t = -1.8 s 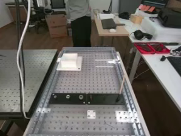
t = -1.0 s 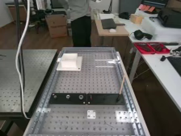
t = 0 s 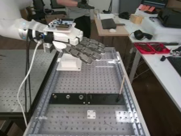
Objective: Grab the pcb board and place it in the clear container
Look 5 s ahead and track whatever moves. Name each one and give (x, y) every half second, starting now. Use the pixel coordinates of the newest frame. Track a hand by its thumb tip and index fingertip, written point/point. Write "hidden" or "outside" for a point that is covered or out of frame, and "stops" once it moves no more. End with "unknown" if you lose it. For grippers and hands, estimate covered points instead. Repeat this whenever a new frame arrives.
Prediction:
five-fingered robot hand: (71, 55)/(91, 62) (73, 78)/(88, 86) (77, 91)/(88, 99) (81, 95)/(95, 102) (84, 96)/(99, 103) (86, 95)/(101, 102) (87, 96)/(101, 104) (88, 98)/(100, 107) (88, 99)/(100, 108) (89, 99)/(101, 109) (89, 100)/(103, 110)
human hand in black glove on the left: (88, 9)/(94, 8) (88, 16)/(94, 16) (89, 20)/(95, 19) (90, 22)/(97, 20) (91, 23)/(98, 21) (91, 24)/(98, 21) (91, 25)/(98, 23) (91, 26)/(98, 25) stops

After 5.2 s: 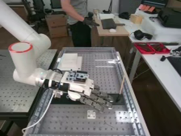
small pcb board: hidden hidden hidden hidden hidden hidden hidden (92, 53) (93, 42) (97, 37) (102, 47)
five-fingered robot hand: (90, 100)/(103, 111) (90, 100)/(105, 110) (90, 100)/(105, 110) (90, 100)/(106, 110) (91, 100)/(106, 110) (91, 99)/(107, 109) (91, 89)/(109, 94) (91, 64)/(111, 62) (92, 43)/(112, 39) (96, 37)/(113, 34) (101, 48)/(117, 47)
human hand in black glove on the left: (92, 27)/(99, 25) (92, 27)/(100, 26) (92, 27)/(100, 26) (92, 27)/(100, 26) (93, 27)/(100, 26) (93, 26)/(100, 25) (94, 21)/(101, 19) (94, 10)/(100, 7) (94, 5)/(101, 2) (95, 8)/(102, 6) (97, 14)/(103, 12)

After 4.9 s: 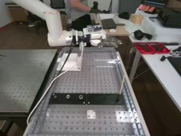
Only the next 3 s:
small pcb board: (102, 46) (103, 53) hidden hidden hidden hidden hidden
five-fingered robot hand: (101, 46)/(117, 46) (102, 53)/(119, 53) (101, 56)/(114, 59) (98, 40)/(110, 41) (90, 29)/(106, 29) (77, 25)/(101, 23) (69, 23)/(98, 20)
human hand in black glove on the left: (97, 13)/(104, 12) (97, 15)/(103, 14) (96, 14)/(102, 13) (98, 17)/(102, 18) (100, 20)/(103, 22) (102, 23)/(107, 23) (103, 24)/(109, 23)

